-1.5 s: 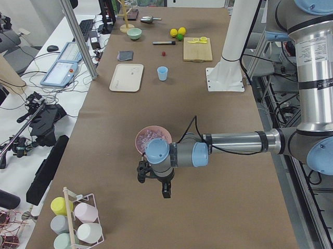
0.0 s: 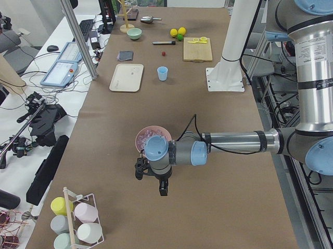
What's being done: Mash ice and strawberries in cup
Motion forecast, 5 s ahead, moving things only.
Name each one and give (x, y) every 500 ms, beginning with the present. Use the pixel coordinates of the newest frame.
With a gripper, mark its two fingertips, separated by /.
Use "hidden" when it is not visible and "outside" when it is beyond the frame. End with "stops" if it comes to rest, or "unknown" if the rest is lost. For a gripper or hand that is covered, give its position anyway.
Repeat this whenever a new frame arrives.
clear ice cube: hidden hidden hidden (155, 145) (155, 145) (155, 145) (155, 145) (155, 145) (156, 144) (156, 140) (150, 125)
robot's left gripper: (165, 192)/(166, 173) (153, 181)/(156, 163) (132, 162)/(140, 146) (135, 150)/(141, 135) (144, 145)/(149, 131) (150, 144)/(154, 133) (154, 145)/(157, 137) (156, 145)/(158, 138) (157, 144)/(159, 139) (158, 141)/(159, 138) (150, 133)/(152, 129)

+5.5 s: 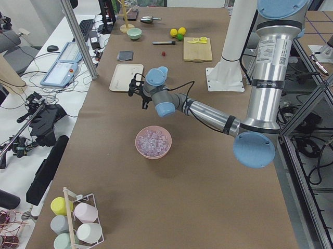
clear ice cube: (145, 108) (155, 90) hidden hidden hidden hidden hidden hidden hidden hidden hidden
robot's left gripper: (144, 105)/(145, 102) (153, 88)/(154, 85) (159, 72)/(159, 69) (162, 68)/(162, 65) (163, 70)/(163, 62) (163, 74)/(163, 63) (165, 83)/(166, 73) (157, 104)/(162, 94) (152, 126)/(160, 117) (147, 141)/(156, 131) (146, 147)/(154, 136)

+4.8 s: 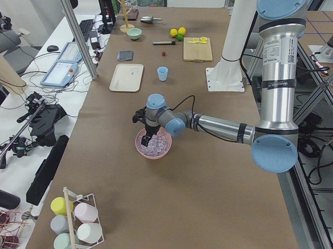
clear ice cube: (144, 145) (144, 145) (144, 145) (144, 145) (144, 144) (142, 138) (139, 131) (136, 125) (134, 120) (136, 110) (143, 96)
robot's left gripper: (146, 146)/(155, 135) (146, 148)/(154, 139) (147, 148)/(153, 140) (146, 147)/(151, 140) (147, 145)/(150, 142) (147, 142)/(149, 138) (142, 133)/(145, 129) (139, 127)/(142, 123) (137, 122)/(139, 118) (135, 116)/(137, 112) (136, 98)/(137, 95)

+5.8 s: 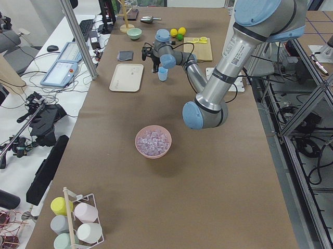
clear ice cube: (155, 72) (161, 69) hidden hidden hidden hidden hidden hidden hidden hidden hidden
robot's left gripper: (154, 73)/(154, 70) (162, 67)/(161, 64) (161, 68)/(161, 65) (162, 72)/(162, 62) (162, 79)/(164, 69) (150, 101)/(156, 91) (147, 129)/(156, 119) (152, 144)/(160, 133) (159, 152)/(167, 140) (157, 149)/(165, 138) (159, 151)/(166, 143)

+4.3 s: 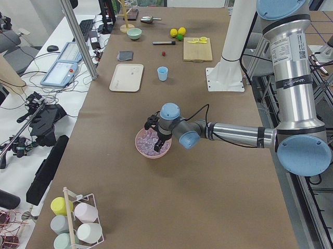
clear ice cube: (157, 153) (157, 153) (157, 153) (157, 153) (157, 152) (157, 152) (157, 151) (154, 147) (150, 137) (148, 122) (146, 106)
robot's left gripper: (158, 150)/(166, 139) (158, 150)/(165, 141) (159, 152)/(166, 144) (160, 154)/(167, 146) (159, 155)/(167, 148) (160, 154)/(165, 148) (161, 152)/(165, 147) (159, 148)/(163, 143) (151, 141)/(156, 135) (146, 121)/(149, 115) (144, 105)/(146, 98)

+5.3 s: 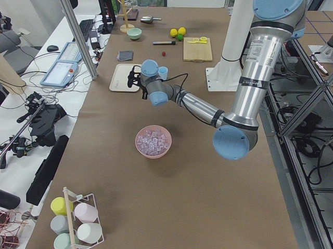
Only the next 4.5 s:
clear ice cube: (145, 99) (152, 88) (159, 77) hidden hidden hidden hidden hidden hidden hidden
robot's left gripper: (145, 97)/(146, 91) (152, 85)/(152, 79) (159, 74)/(159, 69) (164, 70)/(164, 65) (164, 70)/(164, 65) (164, 70)/(164, 65) (164, 72)/(164, 62) (165, 74)/(165, 63) (165, 84)/(166, 75) (155, 115)/(160, 105)

